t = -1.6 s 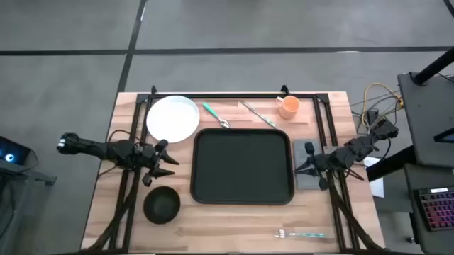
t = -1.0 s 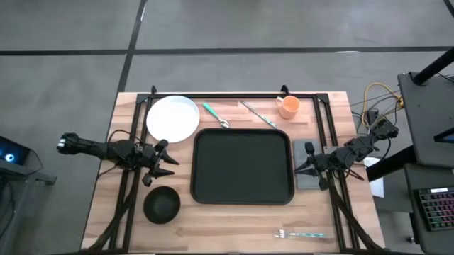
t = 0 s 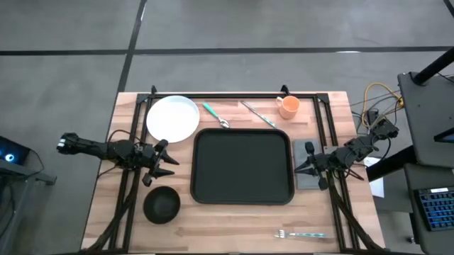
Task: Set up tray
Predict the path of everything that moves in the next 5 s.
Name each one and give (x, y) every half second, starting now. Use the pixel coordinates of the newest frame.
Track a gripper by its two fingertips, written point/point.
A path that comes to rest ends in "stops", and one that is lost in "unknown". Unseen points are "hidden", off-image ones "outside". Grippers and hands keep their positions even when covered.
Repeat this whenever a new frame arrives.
orange mug: (289, 107) (289, 107) (289, 107) (289, 107) (289, 107) (289, 107) (289, 107) (289, 107) (289, 107) (290, 108) (283, 116)
robot's left gripper: (180, 167)/(177, 174) (180, 167)/(177, 174) (181, 160)/(179, 168) (181, 158)/(179, 166) (194, 143)/(194, 152) (222, 155)/(222, 164) (223, 156)/(223, 165) (223, 157)/(223, 165) (223, 158)/(223, 167) (223, 158)/(223, 167) (227, 139)/(228, 148)
robot's right gripper: (294, 172)/(294, 171) (294, 171)/(294, 171) (295, 164)/(295, 164) (293, 159)/(293, 158) (292, 136)/(292, 135) (299, 106)/(303, 102) (294, 108)/(300, 103) (285, 115)/(290, 110) (288, 113)/(291, 109) (291, 115)/(292, 115) (282, 122)/(282, 122)

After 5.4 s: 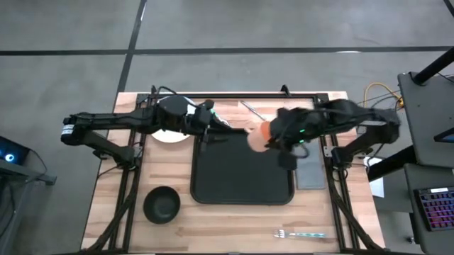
orange mug: (260, 136) (244, 139) (238, 140) (238, 137) (232, 142) (216, 140) (211, 137) (207, 134) stops
robot's left gripper: (232, 130)/(231, 138) (230, 122)/(229, 130) (228, 133)/(227, 134) (225, 131)/(225, 133) (217, 141)/(218, 142) (203, 142)/(204, 143) (191, 139)/(192, 140) (197, 136)/(198, 137) (200, 135)/(203, 140) (191, 133)/(195, 139) (171, 134)/(175, 140)
robot's right gripper: (265, 146)/(265, 146) (247, 148)/(247, 148) (245, 151)/(245, 151) (263, 137)/(263, 129) (274, 137)/(272, 126) (280, 157)/(277, 149) (269, 169)/(266, 162) (261, 173)/(259, 167) (268, 176)/(266, 171) stops

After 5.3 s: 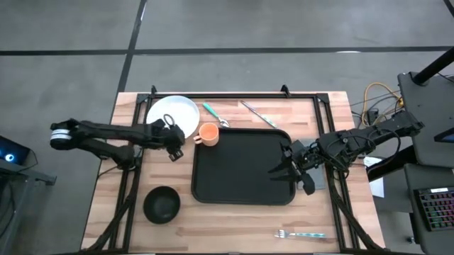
white plate: (173, 119) (173, 117) (171, 114) (171, 107) (201, 122) (230, 138) (244, 148) (247, 155) (243, 161) stops
robot's left gripper: (172, 136)/(176, 142) (174, 138)/(177, 144) (175, 137)/(175, 137) (178, 120)/(178, 120) (207, 136)/(207, 136) (242, 163)/(242, 163) (240, 173)/(240, 173) (245, 178)/(245, 178) (240, 186)/(240, 186) (237, 189)/(237, 191) (229, 187)/(229, 190)
robot's right gripper: (271, 178)/(268, 173) (273, 182)/(270, 176) (273, 182)/(271, 178) (273, 182)/(271, 178) (274, 170)/(273, 167) (294, 143)/(293, 140) (293, 146)/(292, 141) stops

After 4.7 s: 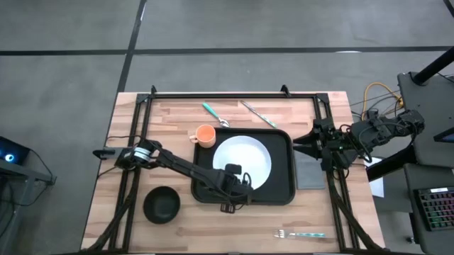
black bowl: (162, 205) (162, 205) (162, 205) (162, 205) (162, 205) (162, 204) (181, 191) (226, 157) (240, 154) (243, 157) (243, 158)
robot's left gripper: (237, 188)/(236, 190) (213, 190)/(212, 194) (183, 186)/(181, 190) (164, 184)/(163, 187) (163, 185)/(161, 190) (167, 184)/(166, 191) (172, 185)/(172, 185) (222, 140)/(222, 140) (234, 140)/(234, 140) (238, 144)/(238, 144) (241, 135)/(244, 141)
robot's right gripper: (293, 148)/(292, 142) (293, 150)/(292, 144) (294, 151)/(293, 146) (292, 152)/(291, 146) (289, 155)/(288, 148) (288, 156)/(288, 149) (288, 155)/(288, 149) (289, 154)/(289, 149) (289, 155)/(289, 149) (289, 158)/(289, 152) (283, 170)/(285, 164)

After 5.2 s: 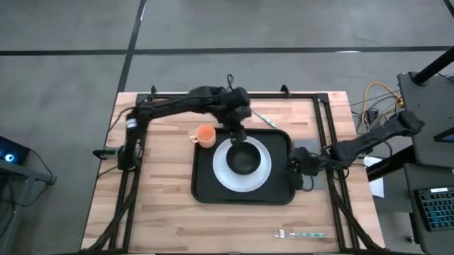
grey napkin: (309, 164) (309, 164) (309, 164) (309, 164) (309, 164) (309, 164) (309, 164) (309, 164) (308, 165) (309, 175) (309, 184)
robot's left gripper: (241, 128)/(243, 135) (227, 113)/(229, 120) (211, 113)/(212, 121) (188, 116)/(189, 125) (170, 126)/(171, 134) (169, 130)/(169, 137) stops
robot's right gripper: (282, 174)/(284, 168) (271, 176)/(274, 171) (263, 178)/(266, 172) (279, 163)/(285, 159) (302, 148)/(309, 147) (300, 176)/(304, 170) (308, 188)/(310, 181) (304, 195)/(305, 187) (304, 192)/(304, 192) (316, 184)/(316, 184) (313, 192)/(313, 192)

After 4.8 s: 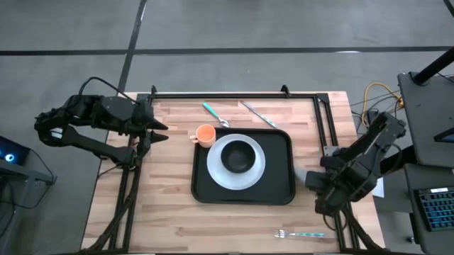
grey napkin: (311, 181) (306, 189) (301, 197) (298, 202) (295, 200) (289, 198) (284, 196) (279, 195) stops
robot's left gripper: (168, 129)/(169, 137) (168, 129)/(169, 136) (184, 132)/(185, 140) (235, 153)/(235, 160) (264, 180)/(262, 189) (275, 172)/(273, 180) (270, 171)/(267, 179) (245, 172)/(243, 180) (214, 157)/(212, 166) (200, 157)/(198, 165) (200, 158)/(197, 167)
robot's right gripper: (316, 188)/(316, 188) (311, 194)/(311, 194) (309, 193)/(309, 193) (305, 188)/(305, 188) (303, 186)/(303, 186) (302, 185)/(302, 185) (296, 200)/(296, 199) (275, 202)/(279, 194) (258, 194)/(266, 191) (247, 192)/(256, 191) (248, 195)/(255, 194)

